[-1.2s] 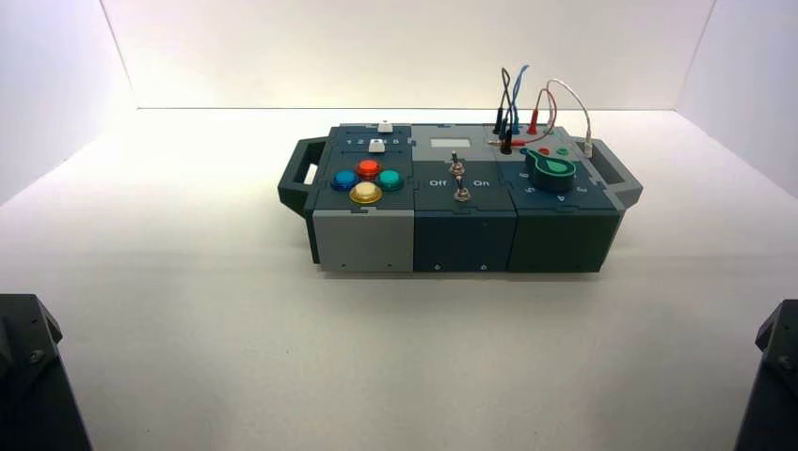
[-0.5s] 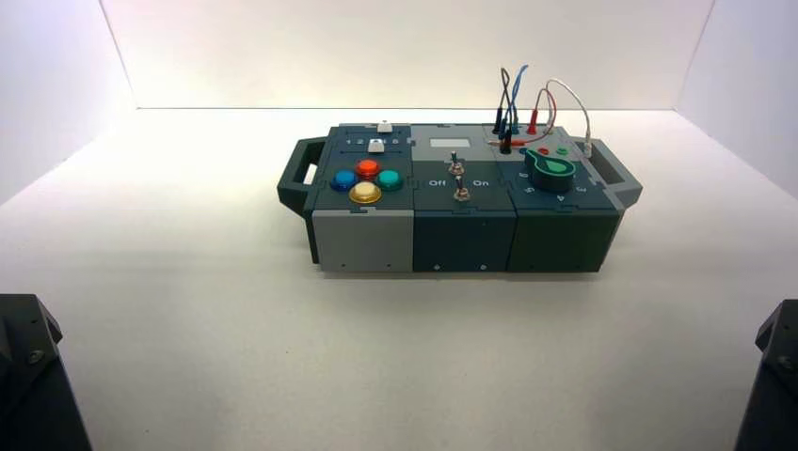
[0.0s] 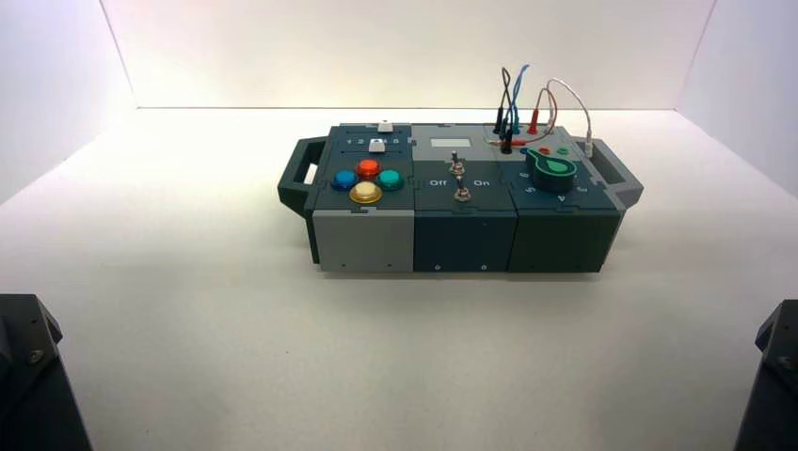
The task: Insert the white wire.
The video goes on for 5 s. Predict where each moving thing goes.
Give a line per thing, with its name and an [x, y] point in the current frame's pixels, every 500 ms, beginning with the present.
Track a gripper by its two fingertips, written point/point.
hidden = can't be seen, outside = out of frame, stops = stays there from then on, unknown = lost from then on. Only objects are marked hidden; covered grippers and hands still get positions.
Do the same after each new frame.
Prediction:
white wire with plugs: [571, 112] [571, 112] [571, 112] [571, 112] [572, 112] [573, 112] [575, 109] [577, 103] [576, 96] [571, 99] [565, 102]
robot's left gripper: outside outside outside [242, 1]/[243, 1] [245, 23]/[246, 23] [257, 38]/[257, 39] stops
robot's right gripper: outside [655, 17]/[751, 14] [613, 81]/[694, 71] [589, 107]/[665, 96] [576, 124]/[647, 110] [573, 127]/[636, 114] [605, 133]/[606, 133] [614, 99]/[615, 99] [607, 97]/[608, 97] [590, 104]/[591, 104] [585, 108]/[586, 107]

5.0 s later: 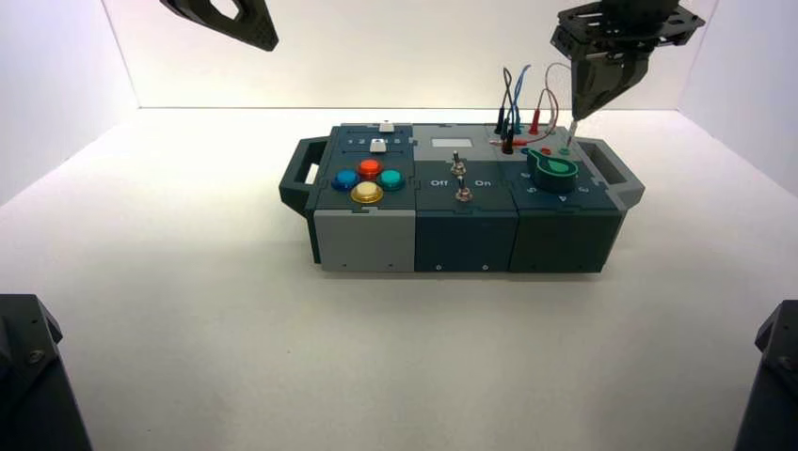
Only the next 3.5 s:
robot's left gripper: [257, 43]/[258, 43] [257, 44]/[258, 44] [257, 44]/[258, 44] [258, 44]/[258, 44] [257, 45]/[258, 45] [257, 44]/[258, 44] [258, 42]/[258, 42] [229, 18]/[229, 18]
robot's right gripper: [585, 108]/[586, 108] [584, 108]/[585, 108] [584, 110]/[585, 110] [582, 110]/[584, 110] [580, 119]/[582, 118] [574, 129]/[575, 129] [549, 135]/[598, 127] [559, 59]/[612, 52]

